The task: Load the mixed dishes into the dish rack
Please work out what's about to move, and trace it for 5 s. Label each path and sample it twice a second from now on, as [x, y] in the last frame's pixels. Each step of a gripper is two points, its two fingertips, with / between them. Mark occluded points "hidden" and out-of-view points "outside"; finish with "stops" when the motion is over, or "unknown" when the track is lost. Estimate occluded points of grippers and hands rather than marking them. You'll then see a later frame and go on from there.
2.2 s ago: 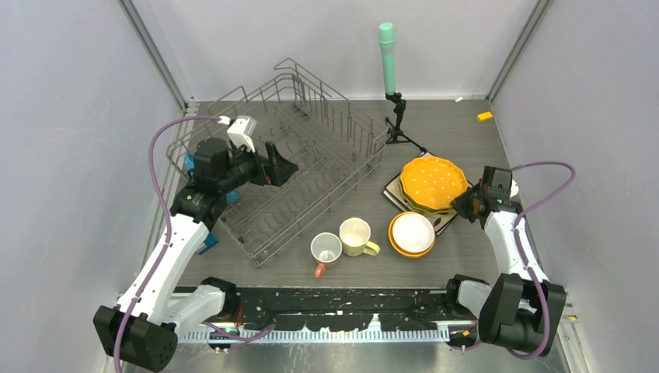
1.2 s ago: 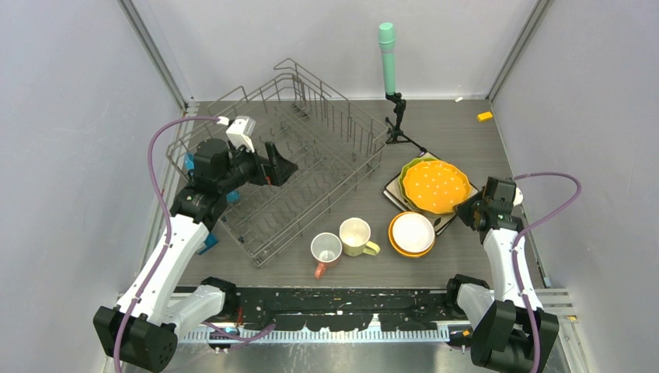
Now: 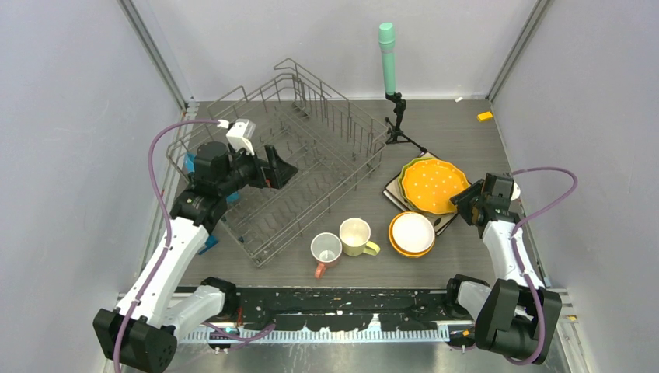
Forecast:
orange polka-dot plate: [435, 185] [434, 184] [434, 185] [435, 184] [438, 178] [434, 174] [430, 159] [419, 154] [403, 159] [390, 166] [389, 167]
robot's left gripper: [271, 164]/[296, 168] [270, 165]/[295, 169] [270, 165]/[295, 169] [270, 165]/[295, 168] [271, 165]/[295, 168] [277, 168]/[300, 169] [285, 170]/[306, 170] [300, 166]/[321, 165] [341, 153]/[358, 153] [357, 159]/[371, 157] [365, 160]/[376, 158]
robot's right gripper: [453, 199]/[460, 209] [453, 201]/[456, 205] [455, 206]/[456, 206] [455, 206]/[456, 207] [457, 202]/[457, 203] [455, 198]/[455, 199] [454, 181]/[455, 182] [449, 169]/[449, 170] [432, 171]/[433, 172] [422, 175]/[422, 175] [421, 176]/[422, 176]

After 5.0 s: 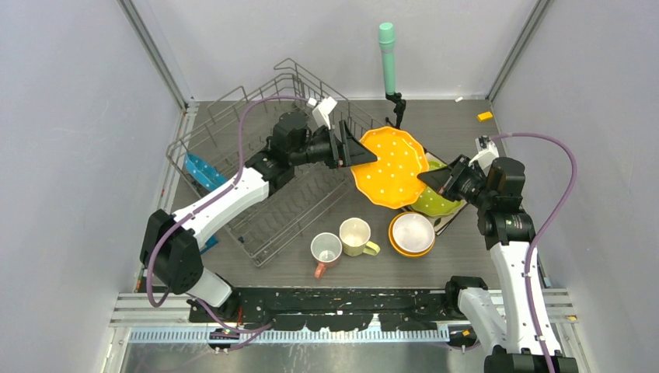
orange polka-dot plate: [389, 167] [388, 167] [387, 168] [386, 169] [380, 169] [368, 173] [355, 171] [314, 160] [262, 148] [231, 147] [224, 147]
robot's left gripper: [364, 159]/[376, 157] [367, 161]/[372, 160] [365, 163]/[370, 162] [362, 165]/[367, 164] [356, 163]/[360, 163] [344, 166]/[350, 167] [332, 164]/[338, 165] [299, 158]/[306, 158] [239, 147]/[247, 145] [205, 144]/[213, 141] [204, 143]/[210, 139]
robot's right gripper: [421, 176]/[422, 176] [420, 175]/[421, 176] [419, 176]/[420, 176] [417, 177]/[417, 177] [411, 167]/[416, 170] stops

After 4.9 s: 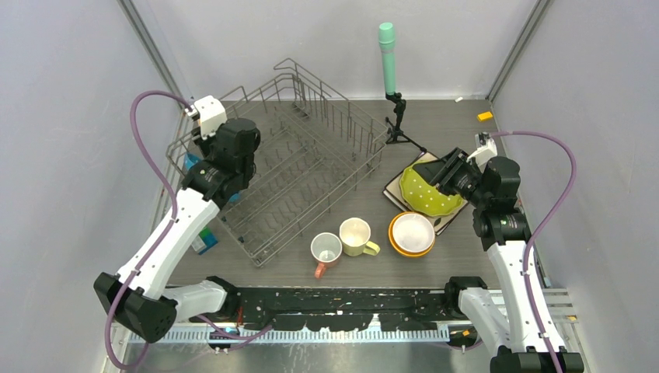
orange polka-dot plate: [226, 147] [221, 147] [222, 149] [227, 154] [228, 146] [220, 139] [215, 136] [222, 139] [223, 144] [226, 150] [231, 155]
robot's left gripper: [204, 144]/[211, 140] [207, 145]/[214, 141] [212, 150]/[218, 147] [216, 155]/[222, 152] [216, 151]/[222, 148] [211, 136]/[217, 134] [208, 131]/[213, 129] [217, 131]/[222, 129] [215, 137]/[220, 135] [221, 142]/[226, 141] [227, 149]/[231, 147]

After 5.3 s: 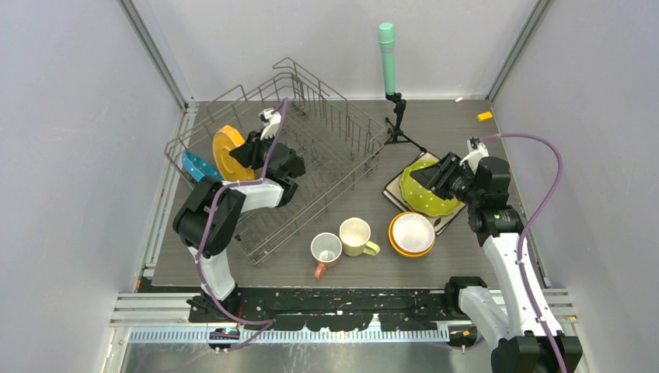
orange polka-dot plate: [234, 158] [226, 163] [220, 167] stops
robot's left gripper: [229, 150]/[234, 148] [224, 150]/[235, 146] [228, 140]/[249, 135] [273, 133]/[303, 136] [266, 130]/[306, 138] [266, 157]/[300, 168] [276, 167]/[307, 173] [281, 174]/[312, 179] [278, 168]/[309, 172] [335, 153]/[359, 161] [355, 157]/[375, 165]
robot's right gripper: [412, 173]/[419, 178] [412, 173]/[419, 178] [412, 174]/[419, 178] [412, 174]/[419, 178] [414, 174]/[421, 178] [419, 177]/[426, 181] [439, 192]/[448, 203] [453, 199]/[466, 212] [450, 205]/[462, 217] stops

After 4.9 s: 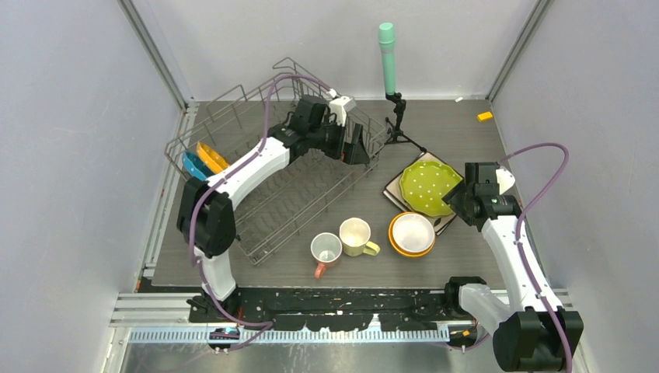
robot's left gripper: [349, 152]/[369, 160] [369, 173]/[386, 184] [374, 183]/[387, 197] [378, 194]/[390, 209] [359, 182]/[378, 197] [341, 169]/[363, 183] [325, 162]/[350, 169] [320, 167]/[345, 175] stops

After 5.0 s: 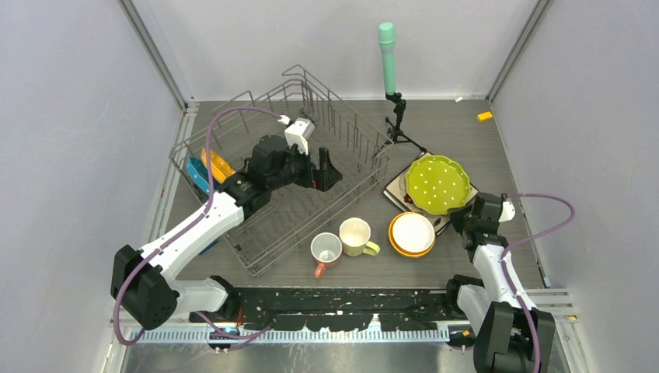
green polka-dot plate: [438, 184] [434, 184] [433, 176] [436, 166] [433, 143] [420, 144] [416, 144] [413, 145] [411, 146] [409, 147] [389, 154]
robot's left gripper: [316, 167]/[341, 175] [318, 167]/[343, 175] [320, 166]/[344, 175] [323, 168]/[346, 176] [338, 147]/[359, 151] [365, 139]/[381, 133] [386, 138]/[402, 135] [394, 145]/[400, 145] [393, 146]/[398, 146] [389, 148]/[394, 148] [370, 157]/[376, 158]
robot's right gripper: [452, 211]/[452, 212] [448, 210]/[448, 211] [447, 202]/[448, 202] [452, 194]/[452, 195] [450, 172]/[450, 172] [443, 172]/[443, 172] [440, 170]/[440, 170] [438, 170]/[438, 171] [436, 170]/[436, 171] [432, 166]/[437, 173] [432, 160]/[439, 169]

